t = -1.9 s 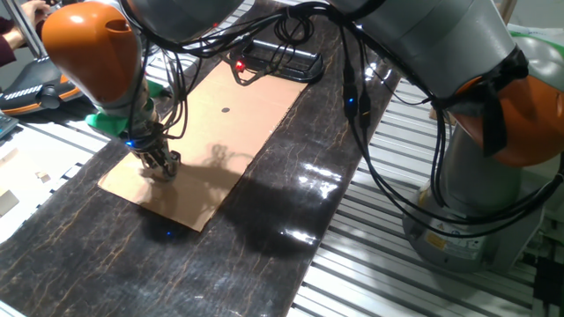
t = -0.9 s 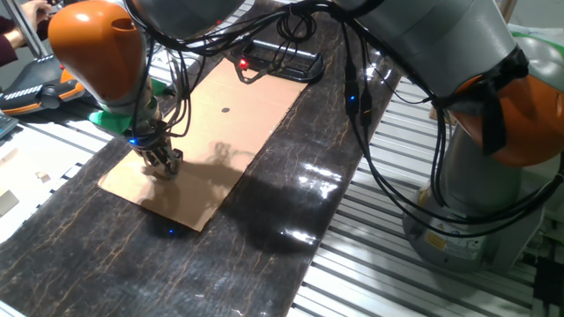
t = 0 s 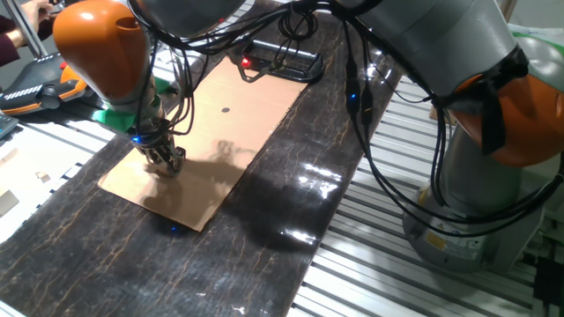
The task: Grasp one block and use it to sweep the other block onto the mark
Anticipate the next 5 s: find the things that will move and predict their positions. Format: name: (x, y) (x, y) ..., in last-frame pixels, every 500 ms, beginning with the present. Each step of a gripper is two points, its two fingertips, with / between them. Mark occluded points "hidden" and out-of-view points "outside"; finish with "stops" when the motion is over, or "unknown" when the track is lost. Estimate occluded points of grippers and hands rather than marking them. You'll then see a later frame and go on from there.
small wooden block: (163, 168) (164, 167) (165, 166) (167, 165) (168, 164) (169, 163) (170, 162) (172, 160) (173, 159) (175, 158) (177, 156)
gripper: (162, 164)/(173, 169) (164, 163)/(174, 168) (165, 162)/(176, 167) (166, 161)/(177, 166) (168, 160)/(178, 165) (169, 159)/(179, 164) (169, 158)/(180, 163) (171, 156)/(182, 161) (172, 155)/(183, 160) (174, 154)/(185, 159) (176, 152)/(187, 157)

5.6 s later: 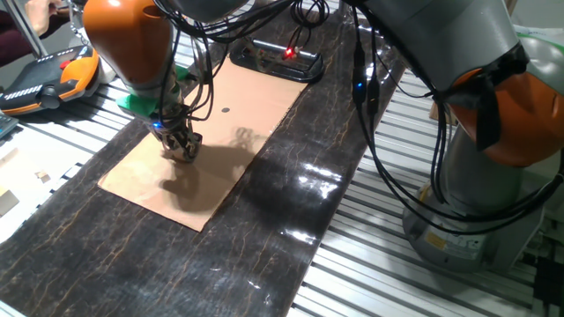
gripper: (178, 151)/(188, 156) (178, 150)/(188, 155) (177, 150)/(188, 155) (177, 150)/(188, 155) (177, 150)/(188, 155) (178, 149)/(188, 154) (178, 148)/(189, 153) (179, 146)/(190, 151) (181, 146)/(191, 150) (183, 144)/(194, 149) (185, 143)/(196, 147)

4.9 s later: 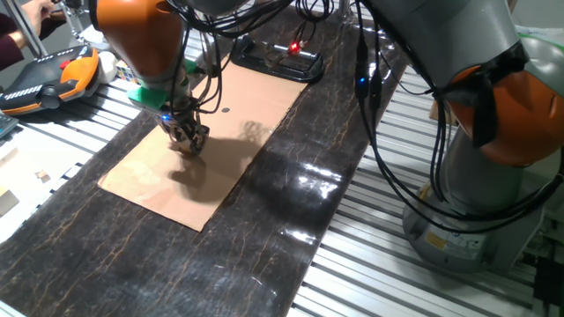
small wooden block: (185, 146) (187, 144) (189, 143) (190, 142) (192, 141) (193, 139) (195, 138) (196, 137) stops
gripper: (185, 143)/(195, 148) (187, 142)/(197, 146) (188, 140)/(199, 145) (189, 139)/(200, 144) (190, 138)/(201, 142) (192, 137)/(203, 142) (193, 137)/(204, 141) (195, 135)/(206, 140) stops

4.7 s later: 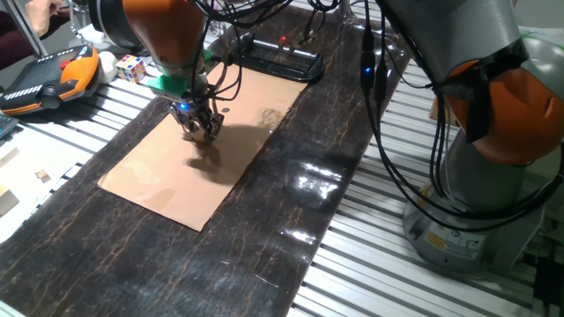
small wooden block: (199, 136) (200, 135) (202, 134) (202, 134) (202, 133) (202, 132) (203, 132) (204, 131) (204, 129) stops
gripper: (198, 135)/(209, 139) (199, 134)/(210, 138) (200, 134)/(211, 138) (201, 134)/(212, 137) (201, 134)/(212, 137) (201, 133)/(212, 136) (202, 132)/(213, 136) (202, 131)/(213, 135) (203, 129)/(214, 133) stops

